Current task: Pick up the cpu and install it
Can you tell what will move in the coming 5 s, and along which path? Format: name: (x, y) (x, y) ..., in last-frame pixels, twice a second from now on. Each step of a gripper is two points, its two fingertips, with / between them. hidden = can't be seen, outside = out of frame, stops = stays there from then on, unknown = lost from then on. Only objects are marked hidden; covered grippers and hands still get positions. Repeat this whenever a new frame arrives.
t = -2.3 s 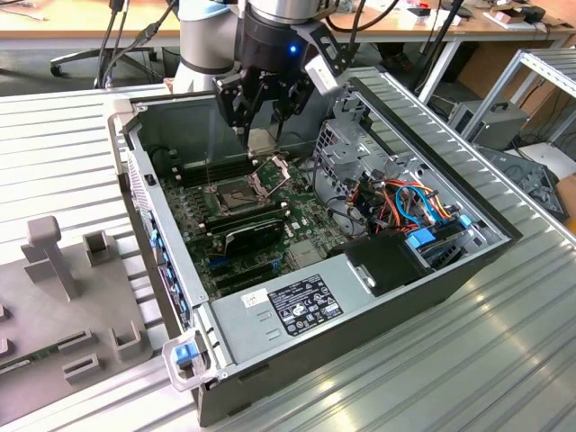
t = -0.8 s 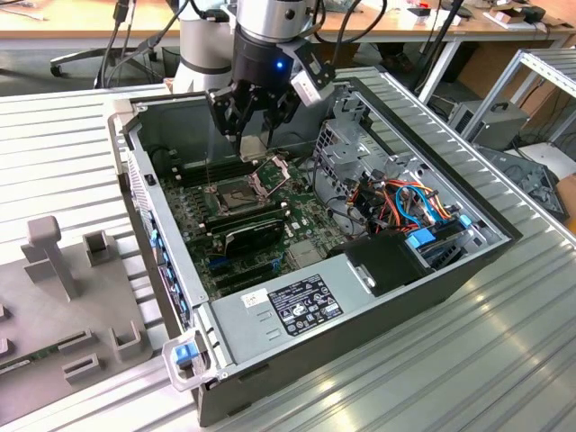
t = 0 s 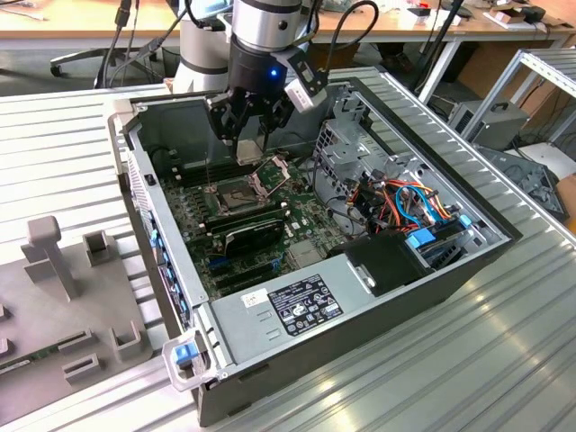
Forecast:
square silver CPU: (249, 151) (249, 156) (248, 159) (248, 160) stops
gripper: (259, 148)/(233, 154) (258, 153)/(233, 159) (258, 156)/(233, 162) stops

